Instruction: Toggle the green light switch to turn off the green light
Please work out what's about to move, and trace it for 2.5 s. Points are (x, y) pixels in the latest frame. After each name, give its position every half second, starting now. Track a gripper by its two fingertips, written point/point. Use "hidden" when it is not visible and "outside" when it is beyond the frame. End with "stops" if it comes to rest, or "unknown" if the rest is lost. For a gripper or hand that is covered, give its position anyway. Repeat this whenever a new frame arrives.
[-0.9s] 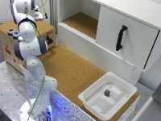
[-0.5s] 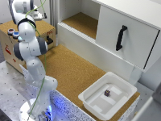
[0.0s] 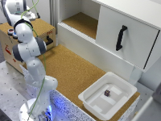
gripper: (27, 24)/(17, 26) (24, 28)/(15, 29) (22, 29)/(20, 29) (22, 30)/(22, 30) (22, 33)/(22, 33) (21, 31)/(21, 31)

